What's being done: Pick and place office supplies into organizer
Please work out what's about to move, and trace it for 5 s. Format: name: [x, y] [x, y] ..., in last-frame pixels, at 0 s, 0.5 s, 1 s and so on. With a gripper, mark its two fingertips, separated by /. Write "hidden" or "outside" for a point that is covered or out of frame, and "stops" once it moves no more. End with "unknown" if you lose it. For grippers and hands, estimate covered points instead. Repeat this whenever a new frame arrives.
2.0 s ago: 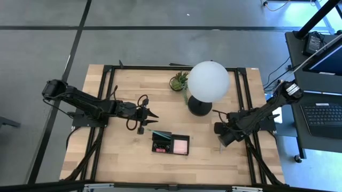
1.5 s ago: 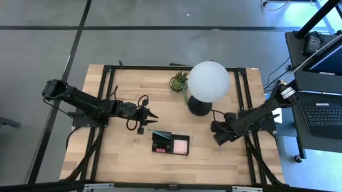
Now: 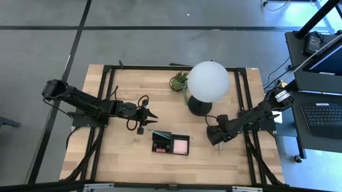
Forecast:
yellow-handled scissors: [220, 142] [218, 144] [217, 146] [213, 146] stops
robot's right gripper: [219, 132]/[224, 131] [214, 135]/[218, 133] [203, 140]/[205, 136] [199, 139]/[202, 135] [200, 139]/[202, 135] [201, 138]/[203, 135] stops

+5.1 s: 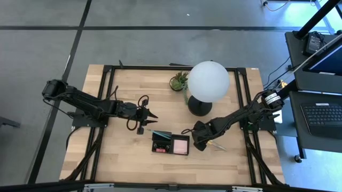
yellow-handled scissors: [214, 144] [213, 144] [211, 143] [209, 142] [191, 138] [168, 129] [161, 126] [158, 129] [156, 132] stops
robot's left gripper: [158, 118]/[158, 121] [158, 118]/[158, 121] [158, 118]/[158, 121] [158, 118]/[158, 121] [157, 119]/[157, 122] [149, 116]/[148, 119] [146, 117]/[145, 120] stops
robot's right gripper: [202, 138]/[204, 135] [200, 138]/[202, 135] [198, 138]/[200, 136] [197, 138]/[198, 136] [185, 138]/[186, 135] [165, 129]/[166, 125] [156, 126]/[157, 123] [153, 130]/[154, 126] [152, 133]/[153, 129] [153, 132]/[154, 129] [154, 133]/[155, 127]

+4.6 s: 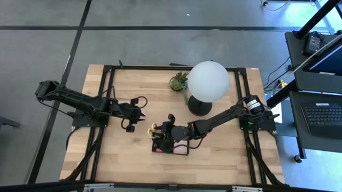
robot's left gripper: [146, 117]/[145, 120] [145, 116]/[145, 119] [138, 106]/[138, 109] [136, 105]/[136, 108] [136, 103]/[136, 107] [130, 94]/[130, 98] [129, 95]/[130, 98] [133, 99]/[134, 101] stops
robot's right gripper: [153, 133]/[154, 129] [157, 133]/[158, 127] [174, 131]/[175, 124] [186, 129]/[185, 123] [201, 121]/[201, 116] [202, 108]/[203, 103] [207, 105]/[208, 100] [210, 103]/[212, 99] [213, 101]/[215, 96] [215, 99]/[217, 94] [215, 99]/[217, 94]

